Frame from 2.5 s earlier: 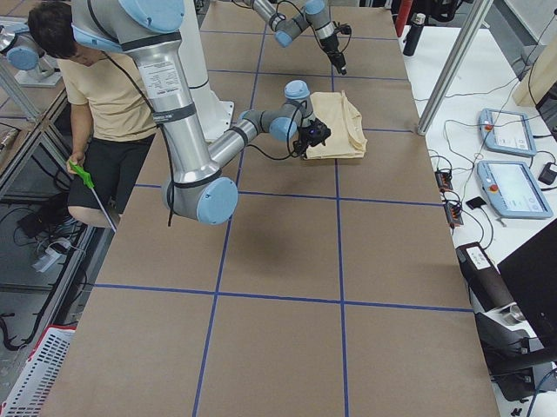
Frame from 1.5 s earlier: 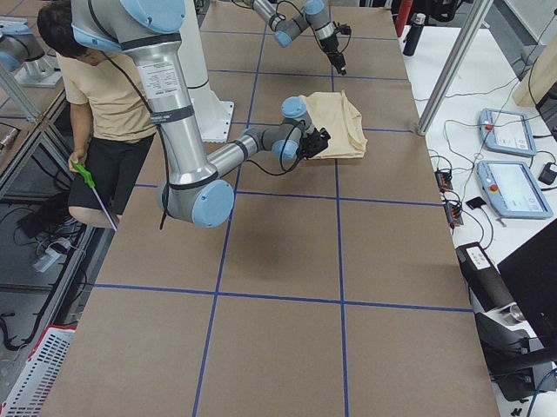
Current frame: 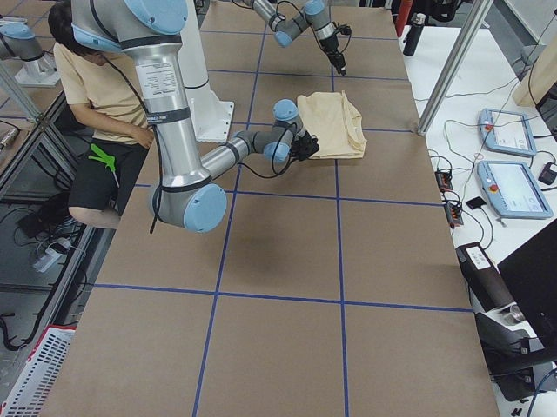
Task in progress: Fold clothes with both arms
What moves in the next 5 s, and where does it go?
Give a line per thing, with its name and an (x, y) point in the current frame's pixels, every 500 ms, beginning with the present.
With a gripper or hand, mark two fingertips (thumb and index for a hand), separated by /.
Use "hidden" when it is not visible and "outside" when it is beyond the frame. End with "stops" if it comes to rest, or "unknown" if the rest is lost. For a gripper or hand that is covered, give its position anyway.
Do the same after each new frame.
pale yellow garment: (332, 126) (310, 130) (288, 133) (276, 135) (274, 135) (273, 136) (273, 136) (273, 136) (279, 132) (289, 125) (299, 119)
green-handled reacher tool: (108, 169) (108, 169) (108, 169) (108, 173) (109, 180) (105, 189) (98, 199) (91, 209) (90, 202) (91, 185) (92, 167)
hand on the left: (151, 137)/(154, 146) (153, 132)/(156, 140) (154, 127)/(158, 135) (139, 133)/(140, 141) (110, 148)/(106, 159) (98, 153)/(92, 163) (95, 152)/(88, 160) (92, 151)/(85, 157) (86, 142)/(79, 149) (78, 130)/(71, 137) (69, 118)/(64, 125)
hand on the right: outside outside outside outside outside outside outside (84, 185)/(87, 195) (87, 182)/(90, 192) (92, 178)/(96, 188) (97, 174)/(101, 184)
robot's left gripper: (340, 74)/(344, 75) (341, 72)/(344, 74) (338, 69)/(341, 70) (328, 66)/(331, 66) (314, 71)/(318, 71) (293, 86)/(297, 89) (288, 97)/(292, 101) (286, 102)/(289, 105) (287, 103)/(289, 105) (291, 103)/(291, 103) (323, 93)/(323, 93)
robot's right gripper: (308, 156)/(308, 157) (294, 151)/(293, 151) (247, 132)/(247, 132) (225, 124)/(220, 129) (261, 121)/(247, 135) (301, 127)/(288, 144) (308, 130)/(297, 148) stops

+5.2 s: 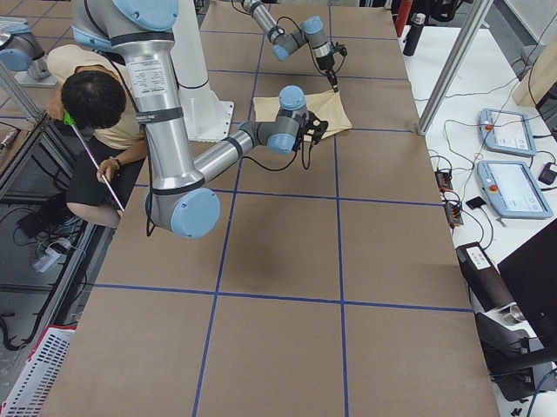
green-handled reacher tool: (92, 161) (90, 163) (90, 171) (91, 183) (93, 194) (87, 199) (79, 203) (72, 206) (90, 196) (100, 192) (100, 193)
hand on the left: (66, 113)/(61, 121) (64, 107)/(57, 116) (70, 112)/(63, 120) (81, 123)/(75, 130) (93, 134)/(87, 140) (91, 135)/(85, 141) (87, 136)/(81, 142) (84, 137)/(78, 142) (90, 149)/(84, 155) (94, 156)/(88, 162) (96, 156)/(88, 162)
hand on the right: (98, 173)/(104, 182) (94, 172)/(99, 181) (92, 174)/(97, 184) (92, 178)/(96, 190) (91, 183)/(95, 195) (89, 179)/(90, 189) (86, 174)/(85, 181) (84, 169)/(80, 174) (89, 174)/(93, 184) (92, 177)/(100, 190) (92, 178)/(101, 191)
robot's left gripper: (336, 92)/(336, 92) (351, 88)/(353, 91) (346, 79)/(348, 81) (345, 78)/(347, 80) (345, 78)/(347, 80) (345, 78)/(347, 80) (345, 77)/(347, 80) (344, 76)/(346, 78) (343, 74)/(345, 76) (337, 69)/(339, 71) (305, 68)/(310, 67)
robot's right gripper: (311, 130)/(299, 148) (309, 124)/(299, 142) (289, 112)/(277, 127) (274, 112)/(260, 126) (272, 117)/(258, 130) (270, 121)/(257, 133) (268, 124)/(257, 135) (267, 127)/(261, 133) (266, 127)/(265, 128) stops

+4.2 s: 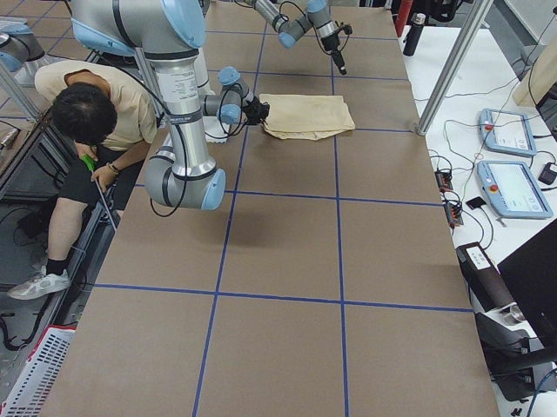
green-handled reacher tool: (100, 191) (100, 192) (100, 193) (101, 196) (102, 200) (101, 201) (102, 200) (105, 199) stops
hand on the left: (93, 155)/(87, 162) (95, 156)/(88, 162) (97, 157)/(89, 163) (99, 161)/(92, 168) (101, 165)/(94, 172) (101, 167)/(94, 174) (101, 168)/(94, 175) (104, 168)/(98, 175) (107, 169)/(101, 176) stops
hand on the right: (92, 177)/(100, 189) (92, 178)/(101, 190) (92, 179)/(101, 191) (94, 183)/(102, 195) (94, 184)/(101, 195) (93, 185)/(101, 194) (92, 185)/(101, 194) (96, 186)/(104, 195) (99, 188)/(107, 196) stops
robot's left gripper: (342, 73)/(344, 75) (325, 65)/(328, 65) (287, 79)/(292, 79) (266, 92)/(271, 93) (261, 95)/(266, 96) (260, 96)/(264, 97) (261, 96)/(261, 96) (256, 89)/(256, 89) (262, 77)/(262, 77) (289, 79)/(289, 79) (317, 81)/(317, 81)
robot's right gripper: (266, 125)/(265, 126) (266, 124)/(265, 125) (264, 123)/(263, 124) (264, 123)/(263, 124) (264, 123)/(263, 123) (264, 123)/(263, 123) (264, 122)/(263, 123) (261, 117)/(261, 118) (274, 108)/(273, 108) (303, 107)/(302, 107) (324, 111)/(323, 112)

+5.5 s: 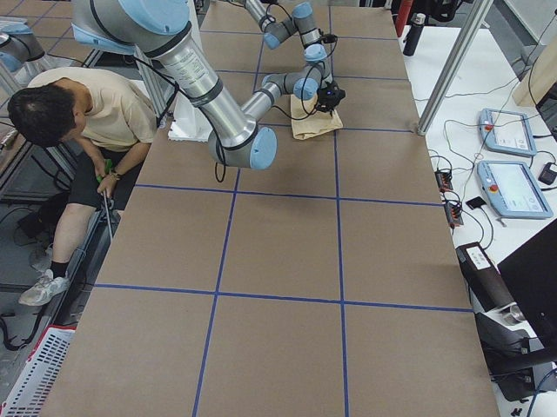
pale yellow garment: (315, 117) (320, 117) (322, 117) stops
robot's left gripper: (324, 82)/(324, 83) (331, 87)/(331, 87) (341, 84)/(344, 85) (346, 79)/(349, 80) (348, 66)/(350, 68) (349, 30)/(348, 32) outside outside outside outside outside
robot's right gripper: (333, 115)/(332, 115) (339, 118)/(338, 119) (361, 112)/(354, 117) (374, 107)/(358, 119) (377, 128)/(364, 143) (388, 165)/(381, 186) (402, 235)/(405, 263) (397, 263)/(402, 295) (355, 260)/(355, 292) (294, 257)/(288, 287) (254, 263)/(245, 294)

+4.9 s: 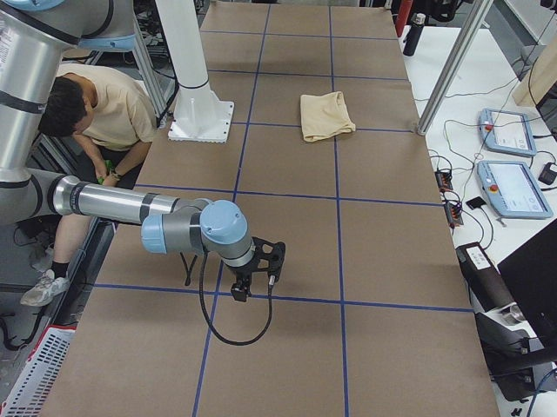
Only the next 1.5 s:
robot's right gripper: (257, 263)/(249, 294) (264, 258)/(256, 289) (319, 245)/(314, 275) (336, 241)/(333, 271)

